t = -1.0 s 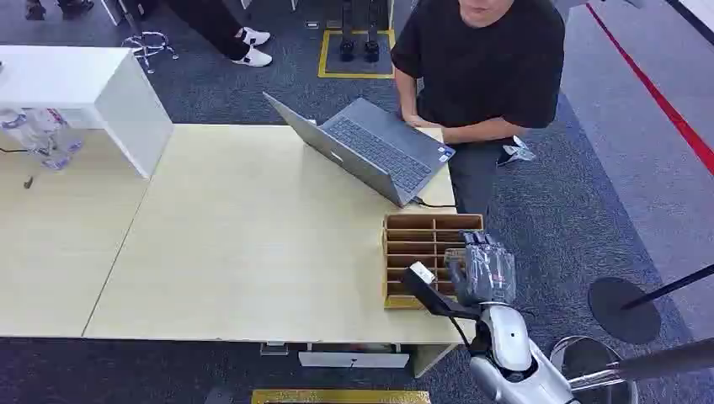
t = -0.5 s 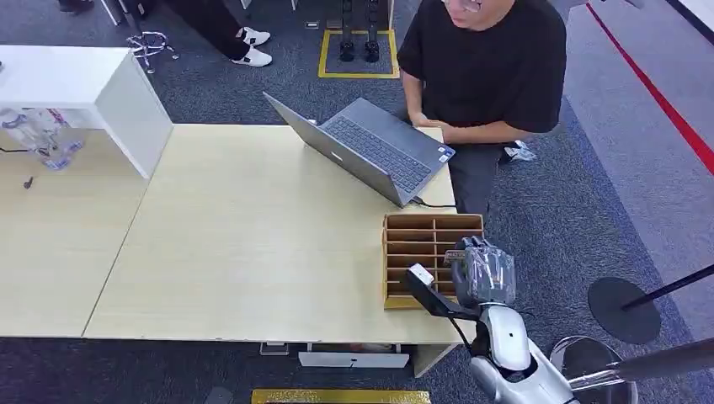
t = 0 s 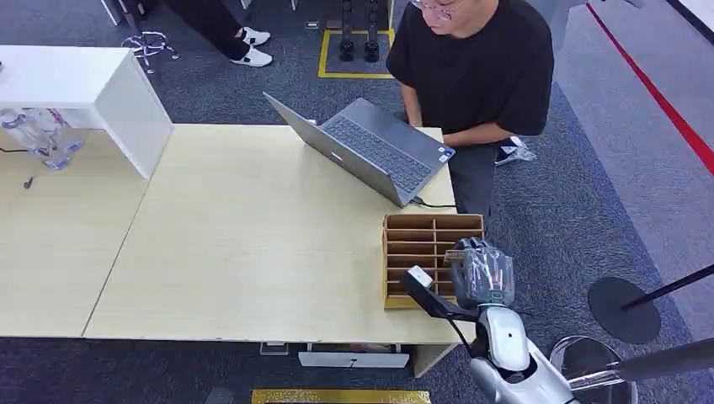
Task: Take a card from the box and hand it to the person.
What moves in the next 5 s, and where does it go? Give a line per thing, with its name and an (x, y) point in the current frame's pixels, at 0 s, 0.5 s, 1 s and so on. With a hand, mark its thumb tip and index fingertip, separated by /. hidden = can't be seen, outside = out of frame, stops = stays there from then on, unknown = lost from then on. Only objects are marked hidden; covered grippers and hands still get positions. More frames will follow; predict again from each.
five-fingered robot hand: (454, 260)/(461, 244) (456, 251)/(461, 236) (457, 243)/(461, 227) (463, 226)/(464, 211) (481, 194)/(482, 178) (509, 169)/(511, 150) (521, 166)/(528, 140) (514, 171)/(531, 128) (478, 198)/(514, 142) (409, 250)/(470, 190) (394, 270)/(452, 215)
human hand on the left: outside outside outside outside outside outside outside outside (409, 121)/(408, 130) (379, 115)/(385, 124) (376, 116)/(382, 126)
human hand on the right: outside outside outside (452, 140)/(452, 144) (477, 144)/(478, 147) (498, 163)/(489, 179) (500, 158)/(496, 175) (466, 145)/(460, 158) (445, 140)/(438, 150) stops

